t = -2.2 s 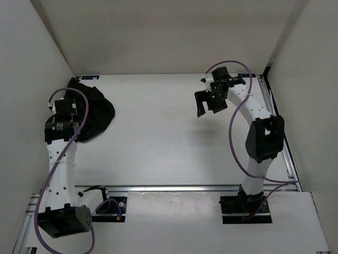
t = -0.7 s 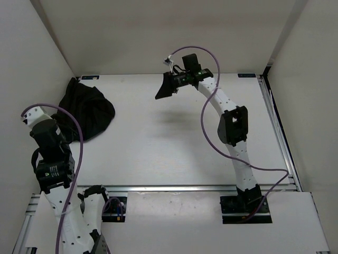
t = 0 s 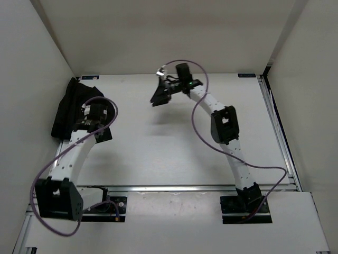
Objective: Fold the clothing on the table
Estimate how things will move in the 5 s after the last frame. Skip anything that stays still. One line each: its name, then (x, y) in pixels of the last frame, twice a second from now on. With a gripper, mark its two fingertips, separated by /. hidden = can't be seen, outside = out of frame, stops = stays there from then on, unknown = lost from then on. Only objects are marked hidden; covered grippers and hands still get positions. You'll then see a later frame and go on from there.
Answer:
black pleated skirt: (83, 111) (83, 111) (83, 111) (83, 111) (83, 111) (83, 111) (83, 111) (85, 110) (137, 106) (169, 105) (181, 105)
robot's left gripper: (83, 144)/(101, 139) (70, 138)/(86, 133) (71, 133)/(87, 131) (72, 133)/(87, 132) (72, 132)/(85, 132) (72, 129)/(87, 129) (70, 129)/(85, 128) (80, 130)/(80, 130) (157, 100)/(168, 102) (149, 108)/(165, 109) (192, 134)/(205, 135)
robot's right gripper: (150, 102)/(152, 105) (209, 74)/(209, 81) (229, 79)/(228, 87) (231, 87)/(228, 95) (236, 86)/(233, 94) (234, 86)/(230, 94) (234, 80)/(231, 87) (232, 80)/(229, 88) (233, 83)/(230, 91) (236, 79)/(241, 86) (237, 109)/(245, 113)

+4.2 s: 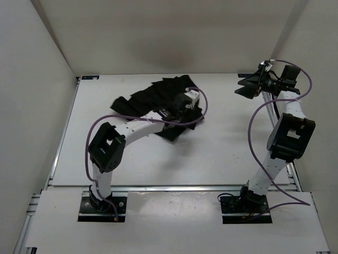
black pleated skirt: (162, 105) (173, 105) (185, 105) (197, 105) (192, 105) (189, 106) (189, 106) (187, 105) (187, 102) (186, 102) (176, 121)
robot's left gripper: (179, 115)/(193, 122) (153, 108)/(169, 109) (194, 133)/(207, 134) (186, 129)/(195, 128) (203, 139)/(215, 139) (188, 139)/(201, 137) (181, 137)/(194, 132) (186, 134)/(186, 134) (163, 135)/(163, 135) (158, 82)/(158, 82) (157, 112)/(157, 112)
robot's right gripper: (238, 82)/(235, 91) (229, 83)/(238, 86) (236, 111)/(244, 115) (232, 114)/(232, 114) (222, 119)/(222, 119) (220, 118)/(220, 118) (220, 118)/(220, 118) (220, 118)/(220, 118) (225, 128)/(225, 128) (216, 77)/(216, 77) (224, 85)/(224, 85)

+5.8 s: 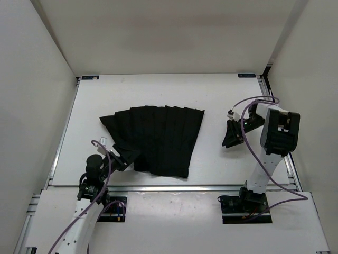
robot's left gripper: (134, 157)/(140, 152) (131, 160)/(131, 160) (129, 161)/(129, 161) (130, 162)/(137, 156) (129, 162)/(141, 157) (122, 176)/(133, 168) (122, 173)/(132, 164) (131, 170)/(140, 162) (132, 166)/(135, 163) (137, 168)/(137, 168) (139, 164)/(139, 164)
robot's right gripper: (222, 145)/(225, 147) (204, 135)/(204, 135) (184, 131)/(184, 131) (196, 110)/(196, 110) (199, 123)/(202, 123) (197, 150)/(205, 152) (191, 157)/(198, 157) (193, 156)/(197, 156) (195, 157)/(195, 157) (195, 155)/(195, 155) (204, 146)/(204, 146)

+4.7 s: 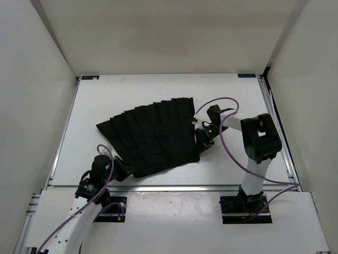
black pleated skirt: (153, 136) (167, 140) (175, 134) (172, 119) (170, 116) (170, 116) (170, 116) (170, 116) (170, 116) (171, 116) (179, 116)
robot's left gripper: (136, 169)/(136, 169) (144, 166)/(144, 166) (147, 151)/(147, 151) (132, 118)/(136, 105) (130, 98)/(142, 92) (131, 111)/(144, 105) (132, 111)/(144, 105) (133, 114)/(145, 108) (137, 113)/(145, 108) (141, 113)/(141, 113) (150, 107)/(150, 107)
robot's right gripper: (195, 154)/(195, 154) (211, 144)/(211, 144) (216, 130)/(216, 130) (203, 105)/(209, 106) (220, 80)/(226, 78) (187, 91)/(193, 90) (187, 94)/(192, 94) (186, 95)/(190, 96) (187, 98)/(187, 98) (187, 98)/(187, 98) (195, 93)/(195, 93)

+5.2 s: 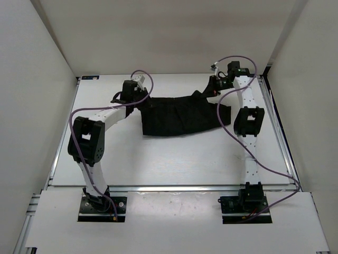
black pleated skirt: (183, 115) (187, 119) (183, 123) (179, 128) (176, 130) (177, 118) (176, 113) (170, 122) (168, 125) (175, 124) (175, 124)
robot's left gripper: (155, 105)/(155, 105) (158, 111)/(158, 111) (152, 126)/(152, 126) (145, 131)/(145, 131) (144, 127)/(144, 127) (145, 121)/(145, 121) (149, 94)/(149, 94) (142, 130)/(142, 130) (138, 130)/(139, 130) (138, 128)/(140, 127) (154, 128)/(163, 127)
robot's right gripper: (200, 97)/(200, 97) (219, 108)/(219, 108) (211, 124)/(211, 124) (211, 120)/(211, 120) (205, 111)/(205, 111) (203, 106)/(203, 106) (208, 88)/(208, 88) (207, 117)/(207, 117) (205, 115)/(205, 115) (214, 109)/(214, 109) (214, 108)/(214, 108)

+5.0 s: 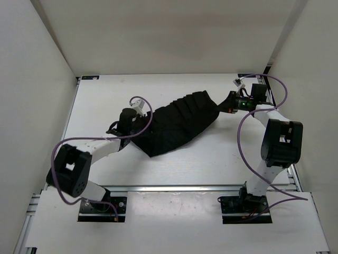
black pleated skirt: (175, 124) (175, 123) (175, 123) (175, 123) (175, 123) (175, 123) (175, 122) (176, 124) (176, 139) (176, 136) (177, 134)
robot's left gripper: (153, 129)/(163, 127) (157, 126)/(165, 125) (159, 129)/(166, 128) (159, 130)/(165, 129) (156, 130)/(163, 129) (162, 130)/(164, 130) (157, 125)/(157, 125) (143, 133)/(143, 133) (134, 149)/(134, 149) (135, 146)/(135, 146) (136, 133)/(136, 133)
robot's right gripper: (214, 108)/(214, 108) (216, 107)/(216, 107) (215, 105)/(215, 105) (215, 105)/(215, 105) (215, 105)/(215, 105) (215, 105)/(215, 105) (216, 105)/(216, 105) (215, 123)/(215, 123) (215, 132)/(215, 132) (212, 130)/(212, 130) (205, 110)/(205, 110)

